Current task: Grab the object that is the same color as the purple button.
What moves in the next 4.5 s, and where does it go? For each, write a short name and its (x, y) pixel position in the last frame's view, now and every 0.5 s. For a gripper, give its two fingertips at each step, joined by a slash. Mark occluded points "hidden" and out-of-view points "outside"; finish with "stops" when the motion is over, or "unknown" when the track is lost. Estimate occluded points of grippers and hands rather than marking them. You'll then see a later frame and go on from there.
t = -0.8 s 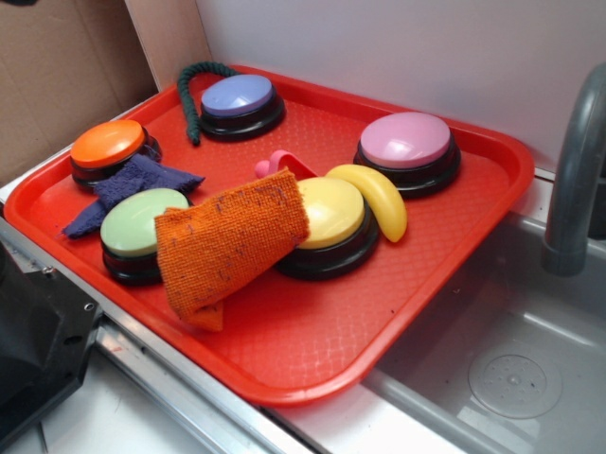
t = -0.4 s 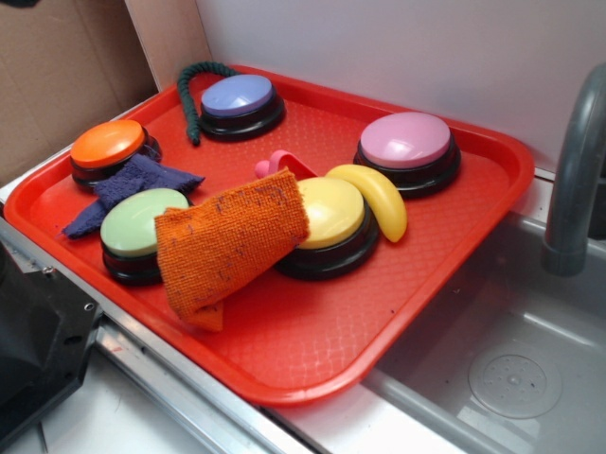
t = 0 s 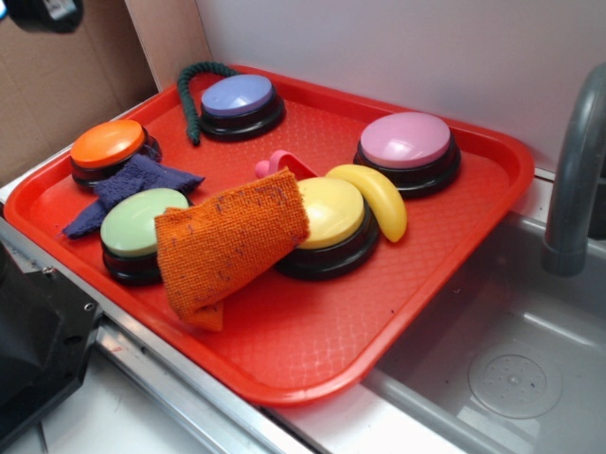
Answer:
dark purple cloth: (131, 189) (131, 189) (131, 189) (131, 189) (131, 190) (132, 191) (134, 191) (140, 183) (155, 141) (166, 88)
robot's right gripper: (0, 24)/(61, 30) (50, 98)/(124, 94) (76, 148)/(149, 139) (92, 179)/(159, 167) (97, 201)/(160, 187) (108, 203)/(159, 192) (120, 202)/(155, 193) (131, 197)/(162, 190) (150, 134)/(182, 133) (179, 63)/(207, 69)

